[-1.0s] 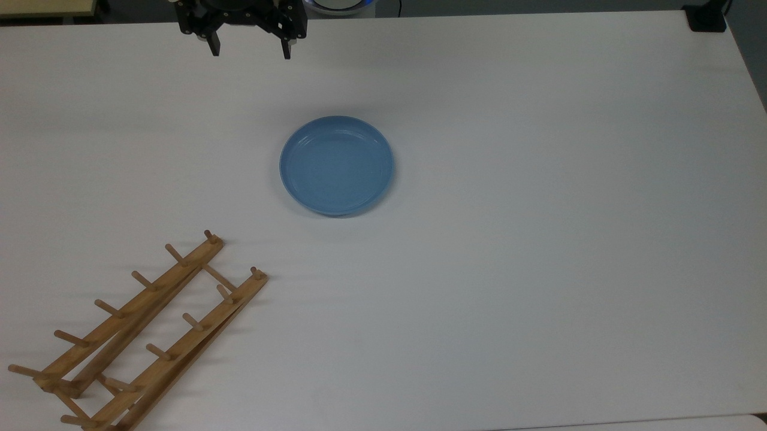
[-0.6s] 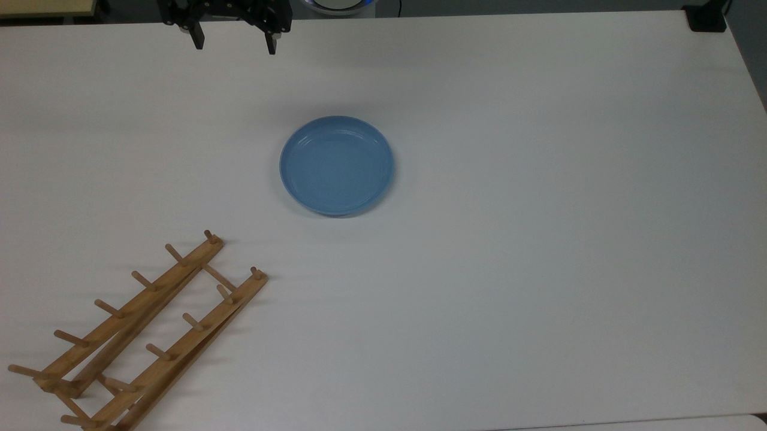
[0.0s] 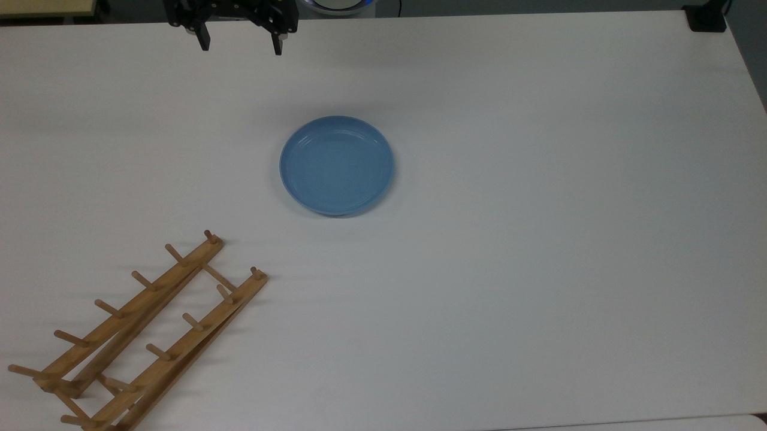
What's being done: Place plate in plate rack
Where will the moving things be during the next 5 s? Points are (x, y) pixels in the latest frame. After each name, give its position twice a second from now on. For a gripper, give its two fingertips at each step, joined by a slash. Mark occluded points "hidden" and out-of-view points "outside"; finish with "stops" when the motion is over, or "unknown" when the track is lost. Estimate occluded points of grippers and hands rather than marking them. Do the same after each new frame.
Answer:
blue plate: (337, 166) (337, 166) (337, 166) (337, 167) (346, 173) (348, 182) (311, 223) (249, 273) (172, 282) (150, 278) (160, 275)
gripper: (210, 48)/(276, 52) (236, 91)/(298, 93) (255, 155)/(307, 150) (267, 185)/(304, 178) (286, 190)/(299, 187) (291, 191)/(297, 190) (256, 215)/(259, 215) (166, 249)/(170, 249) (84, 244)/(88, 245) (67, 242)/(72, 243) (86, 246)/(90, 246)

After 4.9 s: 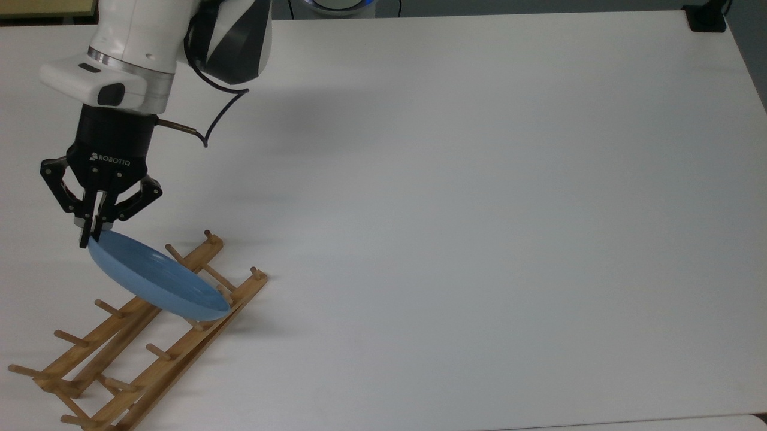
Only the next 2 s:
blue plate: (159, 275) (168, 275) (174, 276) (190, 284) (195, 287)
wooden plate rack: (146, 335) (150, 332) (150, 332) (162, 337) (167, 339)
gripper: (84, 246)/(88, 246) (96, 247)/(104, 248) (73, 236)/(142, 248) (185, 206)/(249, 219) (275, 144)/(335, 152)

